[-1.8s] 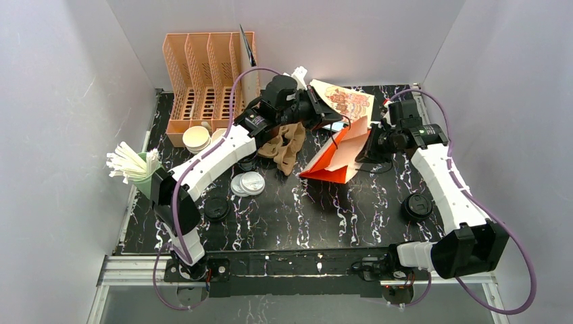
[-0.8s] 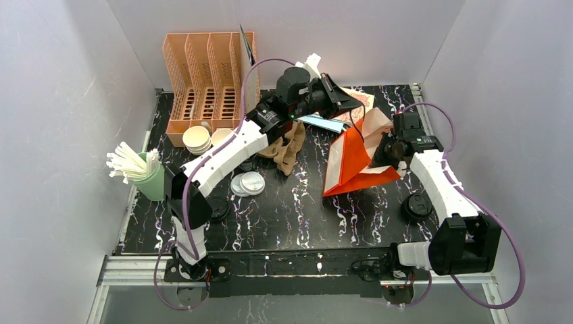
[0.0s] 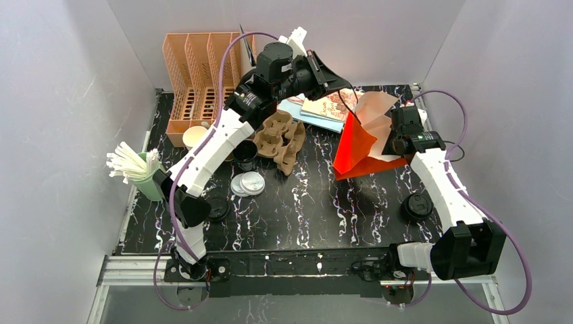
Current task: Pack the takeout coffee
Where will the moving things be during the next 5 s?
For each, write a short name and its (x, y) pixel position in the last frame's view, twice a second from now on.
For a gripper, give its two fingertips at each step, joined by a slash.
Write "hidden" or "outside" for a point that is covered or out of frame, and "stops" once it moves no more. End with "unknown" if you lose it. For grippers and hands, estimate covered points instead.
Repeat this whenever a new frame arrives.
orange paper bag: (369, 141) (369, 142) (370, 144) (366, 145) (351, 152) (338, 151) (338, 141) (343, 133) (353, 126) (364, 119) (370, 116)
left gripper: (352, 84)/(350, 87) (348, 85)/(346, 87) (346, 85)/(345, 88) (345, 88)/(343, 91) (346, 99)/(344, 102) (348, 98)/(346, 100) (355, 86)/(353, 88) (364, 76)/(362, 79) (367, 69)/(365, 71) (367, 61)/(366, 63) (367, 57)/(365, 60)
right gripper: (383, 152)/(387, 155) (385, 150)/(389, 152) (384, 148)/(388, 150) (379, 151)/(382, 153) (364, 155)/(368, 158) (350, 157)/(353, 161) (340, 152)/(344, 157) (335, 140)/(339, 145) (339, 133)/(343, 138) (348, 131)/(353, 136) (363, 137)/(368, 141)

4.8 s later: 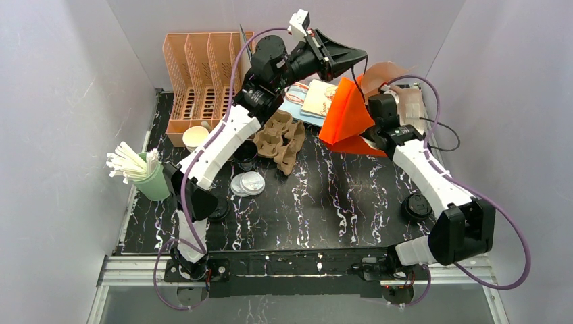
orange paper bag: (367, 114) (377, 120) (381, 127) (367, 153) (366, 166) stops
brown cardboard cup carrier: (289, 149) (289, 149) (289, 149) (289, 149) (289, 149) (289, 149) (289, 149) (289, 148) (292, 148) (300, 140) (289, 123)
left gripper: (368, 53)/(366, 56) (364, 66)/(363, 69) (361, 74)/(359, 77) (337, 111)/(336, 114) (331, 123)/(324, 128) (311, 117)/(305, 123) (303, 133)/(294, 137) (296, 148)/(285, 150) (294, 148)/(286, 150) (296, 142)/(291, 144) (278, 133)/(274, 136)
right gripper: (362, 134)/(366, 139) (365, 144)/(371, 147) (364, 147)/(370, 149) (362, 154)/(368, 156) (350, 146)/(358, 149) (347, 136)/(358, 138) (355, 128)/(365, 133) (362, 120)/(371, 127) (360, 112)/(370, 123) (341, 104)/(358, 119) (302, 122)/(321, 134)

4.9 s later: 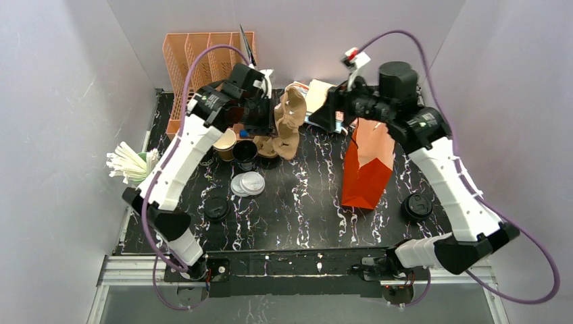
orange paper bag: (368, 165) (368, 165) (368, 165) (368, 165) (368, 165) (368, 165) (368, 165) (368, 165) (355, 161) (329, 154) (337, 171)
brown cardboard cup carrier: (289, 122) (288, 131) (290, 135) (290, 137) (295, 134) (320, 116) (360, 90) (397, 77) (392, 88) (369, 100) (353, 101)
left gripper: (278, 132)/(274, 134) (280, 139)/(275, 141) (283, 141)/(279, 142) (283, 141)/(280, 143) (285, 137)/(278, 141) (292, 131)/(282, 138) (330, 146)/(323, 154) (358, 148)/(352, 154) (345, 137)/(342, 140) (328, 129)/(325, 132) (323, 140)/(321, 143)
right gripper: (309, 118)/(328, 131) (286, 136)/(303, 147) (288, 141)/(304, 155) (288, 141)/(304, 157) (294, 132)/(306, 147) (320, 115)/(328, 126) (350, 93)/(357, 97) (377, 82)/(384, 84) (377, 93)/(384, 98) (361, 103)/(368, 109) (347, 103)/(353, 110)

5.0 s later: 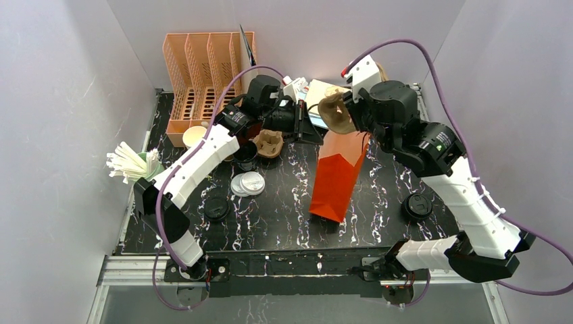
orange paper bag: (338, 174) (325, 177) (321, 175) (316, 177) (314, 174) stops
brown cardboard cup carrier: (352, 101) (354, 123) (342, 131) (327, 133) (325, 124) (327, 108) (326, 103) (326, 113) (323, 130) (317, 146) (317, 145)
left gripper: (323, 141)/(321, 144) (313, 150)/(310, 152) (305, 144)/(302, 146) (302, 139)/(299, 141) (301, 138)/(298, 139) (302, 140)/(299, 142) (300, 142)/(298, 144) (299, 144)/(297, 146) stops
right gripper: (346, 103)/(352, 110) (339, 130)/(347, 137) (326, 135)/(333, 140) (309, 139)/(317, 145) (311, 128)/(318, 135) (324, 112)/(330, 120) (325, 106)/(331, 111) (325, 118)/(330, 122) (323, 135)/(329, 139) (321, 148)/(327, 150) (324, 147)/(330, 150)

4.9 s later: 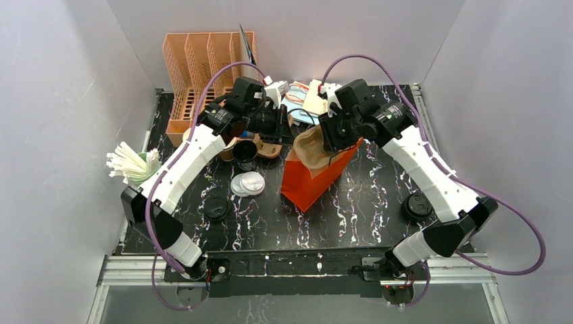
brown cardboard cup carrier: (317, 146) (319, 140) (314, 152) (314, 158) (315, 161) (315, 166) (317, 171) stops
left gripper: (295, 142)/(293, 144) (295, 145)/(293, 147) (295, 143)/(292, 145) (296, 142)/(294, 144) (297, 141)/(295, 143) (298, 141)/(295, 142) (308, 141)/(305, 144) (313, 151)/(310, 153) (305, 138)/(298, 147) (296, 100)/(286, 106) (308, 120)/(296, 123)
right gripper: (323, 148)/(329, 150) (326, 142)/(332, 145) (321, 153)/(327, 155) (315, 161)/(322, 163) (313, 167)/(320, 169) (310, 142)/(320, 148) (314, 124)/(323, 130) (318, 139)/(327, 142) (320, 154)/(328, 157) (319, 158)/(327, 161) (318, 159)/(326, 162)

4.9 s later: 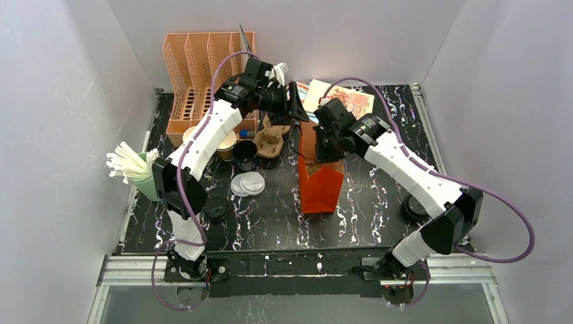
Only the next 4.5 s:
orange paper bag: (321, 167) (319, 167) (316, 166) (314, 167) (314, 166) (316, 171) (319, 185) (320, 182) (316, 178) (316, 178)
brown cardboard cup carrier: (321, 172) (318, 173) (314, 171) (312, 171) (312, 170) (315, 177) (318, 192) (319, 190) (314, 187) (314, 188)
left gripper: (309, 119)/(296, 123) (297, 127)/(294, 130) (298, 136)/(295, 139) (300, 146)/(297, 149) (298, 141)/(295, 144) (297, 139)/(294, 142) (296, 146)/(294, 148) (296, 145)/(294, 147) (294, 142)/(291, 145) (292, 142)/(289, 145)
right gripper: (318, 159)/(326, 162) (317, 158)/(325, 161) (318, 175)/(324, 179) (320, 185)/(325, 190) (316, 182)/(321, 187) (309, 179)/(314, 184) (309, 175)/(315, 179) (305, 160)/(312, 163) (306, 177)/(313, 180) (310, 188)/(317, 192)

